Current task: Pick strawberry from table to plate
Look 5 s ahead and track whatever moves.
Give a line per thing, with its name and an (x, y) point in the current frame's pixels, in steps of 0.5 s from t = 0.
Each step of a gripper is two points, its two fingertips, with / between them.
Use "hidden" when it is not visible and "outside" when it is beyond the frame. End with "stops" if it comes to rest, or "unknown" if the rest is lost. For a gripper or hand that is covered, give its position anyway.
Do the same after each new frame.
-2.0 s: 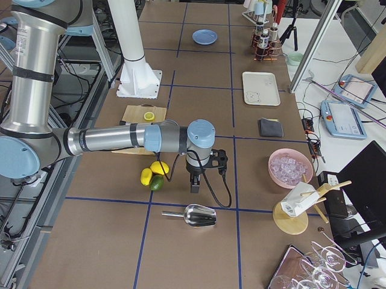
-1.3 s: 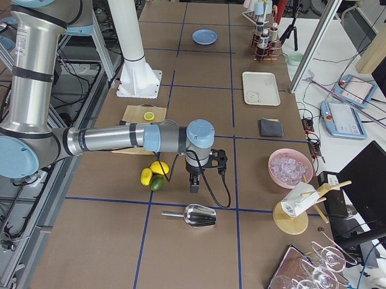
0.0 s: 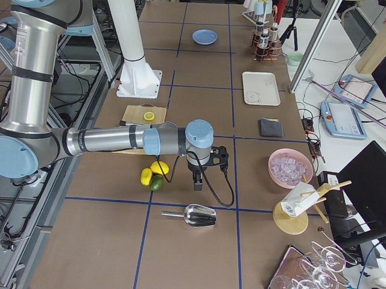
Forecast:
blue plate: (204, 37) (204, 37) (204, 37) (204, 37) (204, 37) (204, 37) (204, 37) (205, 37) (208, 40) (212, 44) (209, 58)
robot's left gripper: outside (214, 9)/(209, 12) (212, 20)/(207, 23) (212, 28)/(206, 31) (211, 30)/(206, 33) (210, 32)/(206, 34) (210, 33)/(205, 35) (209, 33)/(205, 35) (208, 35)/(208, 35) (212, 35)/(212, 35) (210, 51)/(210, 51)

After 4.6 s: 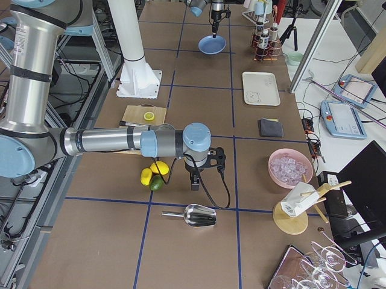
blue plate: (212, 45) (208, 61) (204, 78) (202, 83) (201, 84) stops
robot's left gripper: (213, 37)/(213, 37) (208, 56)/(208, 56) (199, 73)/(199, 73) (198, 77)/(199, 77) (197, 78)/(197, 79) (205, 70)/(206, 72) (215, 57)/(215, 59) (216, 42)/(214, 44) (215, 39)/(213, 42) stops
robot's right gripper: (194, 165)/(194, 186) (194, 165)/(194, 186) (194, 166)/(194, 186) (193, 166)/(193, 186) (193, 161)/(193, 181) (194, 151)/(195, 170) (195, 150)/(196, 167) (197, 150)/(197, 164) (199, 152)/(199, 166) (201, 155)/(201, 166) (199, 158)/(199, 163)

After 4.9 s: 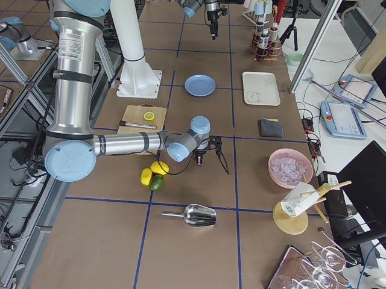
small red strawberry: (198, 163) hidden hidden hidden hidden hidden (200, 85) (200, 85) (200, 85) (200, 85) hidden
robot's left gripper: (215, 39)/(213, 41) (215, 38)/(213, 40) (217, 29)/(213, 32) (218, 18)/(214, 22) (217, 14)/(213, 18) stops
robot's right gripper: (199, 158)/(199, 163) (201, 142)/(201, 147) (203, 102)/(202, 107) (204, 79)/(203, 83) (204, 79)/(202, 83) (203, 82)/(201, 85) (202, 85)/(201, 88) (202, 85)/(200, 89) (204, 81)/(199, 89) (206, 79)/(200, 88) (203, 90)/(199, 101)

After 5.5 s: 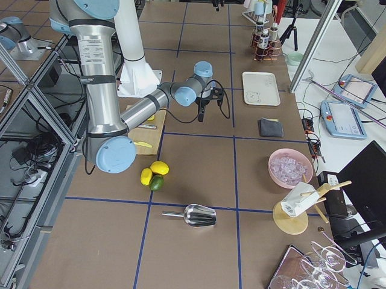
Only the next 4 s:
robot's left gripper: (221, 9)/(216, 13) outside outside outside outside/(211, 1) stops
robot's right gripper: (202, 108)/(201, 120) (202, 132)/(203, 147) (198, 156)/(200, 174) (195, 164)/(198, 184) (195, 165)/(198, 184) (195, 167)/(198, 187) (195, 172)/(197, 192) stops

